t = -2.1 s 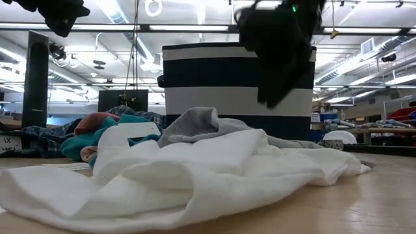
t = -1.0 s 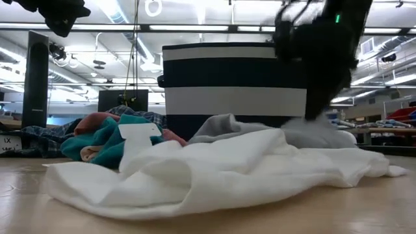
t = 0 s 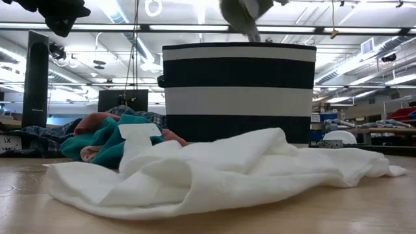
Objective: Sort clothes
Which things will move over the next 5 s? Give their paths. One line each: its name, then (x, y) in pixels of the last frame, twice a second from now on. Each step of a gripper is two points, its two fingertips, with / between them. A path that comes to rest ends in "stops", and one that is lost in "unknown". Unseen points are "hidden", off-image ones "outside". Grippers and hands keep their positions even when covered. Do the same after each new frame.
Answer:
robot's left gripper: (90, 13)/(84, 5) (90, 14)/(84, 6) (90, 14)/(84, 6) (90, 14)/(84, 6) (92, 4)/outside outside (100, 4)/outside outside (110, 23)/(110, 16) (114, 46)/(117, 40) (119, 64)/(125, 57)
robot's right gripper: outside (256, 30)/(256, 30) (242, 90)/(242, 90) (236, 106)/(240, 106) (237, 65)/(246, 69) outside/(262, 7) outside (273, 33)/(285, 48) (280, 66)/(286, 79) (292, 83)/(293, 94) (303, 81)/(302, 93)

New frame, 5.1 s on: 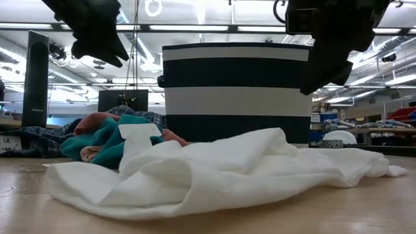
blue plaid garment: (81, 133) (81, 133) (81, 135) (83, 133) (106, 95) (128, 63) (153, 58) (161, 63) (169, 69) (168, 72) (167, 75)
robot's left gripper: (123, 66)/(129, 59) (123, 100)/(131, 96) (104, 141)/(115, 138) (120, 122)/(121, 122) (127, 48)/(127, 48) outside outside outside (239, 55)/(239, 55) (244, 103)/(245, 103) (243, 92)/(250, 88)
robot's right gripper: (305, 83)/(304, 94) (308, 86)/(308, 95) (306, 84)/(308, 94) (306, 83)/(308, 94) (303, 81)/(304, 92) (298, 77)/(298, 88) (290, 72)/(291, 83) (287, 70)/(289, 82) stops

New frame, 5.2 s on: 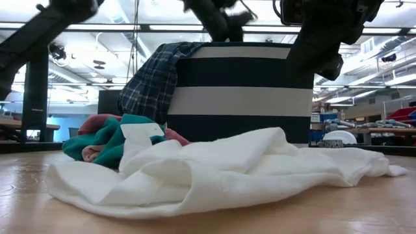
blue plaid garment: (166, 77) (166, 77) (166, 77) (168, 77) (170, 78) (169, 74) (166, 62) (179, 53) (179, 61) (179, 68) (179, 68)
robot's left gripper: (239, 64)/(245, 60) (202, 10)/(206, 4) (156, 38)/(159, 33) (138, 80)/(143, 77) (140, 109)/(146, 108) (167, 85)/(168, 85) (178, 12)/(178, 12) (230, 6)/(230, 6) (247, 62)/(247, 62) (243, 106)/(244, 105) (242, 81)/(248, 79)
robot's right gripper: (286, 69)/(287, 80) (283, 67)/(283, 79) (272, 62)/(273, 74) (270, 60)/(272, 73) (267, 59)/(270, 72) (267, 59)/(270, 72) (265, 61)/(267, 73) (263, 62)/(265, 74) (262, 61)/(265, 72) (264, 56)/(267, 69) (264, 56)/(266, 69)

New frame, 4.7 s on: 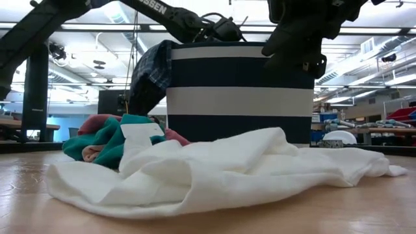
blue plaid garment: (179, 70) (179, 67) (179, 67) (179, 67) (179, 67) (179, 67) (180, 66) (182, 61) (192, 49) (204, 44) (211, 52)
robot's left gripper: (242, 107)/(246, 106) (240, 69)/(245, 67) (229, 26)/(233, 23) (198, 13)/(202, 9) (145, 35)/(147, 31) (129, 92)/(131, 90) (128, 119)/(131, 117) (160, 91)/(163, 90) (174, 41)/(177, 41) (212, 37)/(216, 36) (236, 95)/(241, 93)
robot's right gripper: (264, 56)/(267, 69) (264, 56)/(266, 69) (262, 56)/(264, 69) (262, 57)/(264, 70) (259, 59)/(261, 71) (253, 62)/(257, 73) (253, 62)/(257, 73) (253, 61)/(257, 73) (252, 60)/(256, 72) (251, 59)/(255, 71) (250, 52)/(254, 65)

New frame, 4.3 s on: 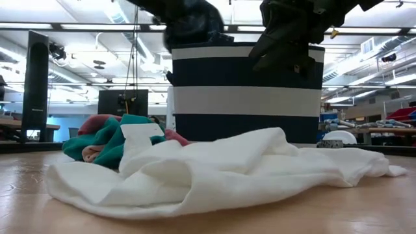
blue plaid garment: (201, 40) (208, 49) (216, 57) (223, 65) stops
robot's left gripper: (193, 26)/(196, 25) (232, 67)/(236, 65) (240, 104)/(245, 101) (233, 63)/(237, 60) (209, 4)/outside outside (148, 43)/(147, 39) (136, 58)/(133, 54) (130, 51)/(125, 47) (109, 32)/(102, 27) (88, 51)/(80, 46)
robot's right gripper: (251, 59)/(255, 71) (250, 54)/(253, 67) (250, 50)/(253, 63) (251, 50)/(253, 63) (250, 50)/(253, 63) (250, 49)/(252, 62) (246, 54)/(249, 66) (247, 56)/(249, 67) (242, 68)/(243, 76) (173, 67)/(179, 73) (137, 98)/(149, 103)

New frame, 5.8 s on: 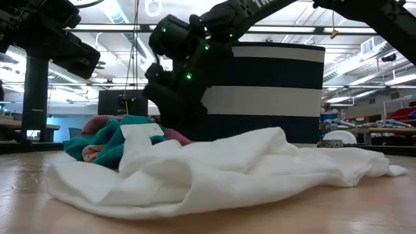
pink garment: (134, 134) (154, 110) (174, 79) (192, 59) (193, 86) (185, 123) (181, 129) (181, 130) (181, 130) (190, 106) (200, 75)
teal garment: (116, 142) (121, 143) (125, 144) stops
robot's left gripper: (86, 54)/(79, 50) (87, 53)/(79, 48) (90, 51)/(83, 46) (97, 45)/(91, 40) (97, 45)/(91, 40) (98, 42)/(92, 37) (98, 42)/(92, 37) (99, 43)/(92, 37) (99, 44)/(92, 39) (99, 44)/(93, 39) (100, 40)/(94, 35)
robot's right gripper: (160, 143)/(166, 142) (176, 131)/(177, 131) (189, 32)/(189, 32) outside outside outside (218, 58)/(225, 69) (213, 89)/(222, 99) (206, 128)/(214, 135) (206, 86)/(206, 87) outside

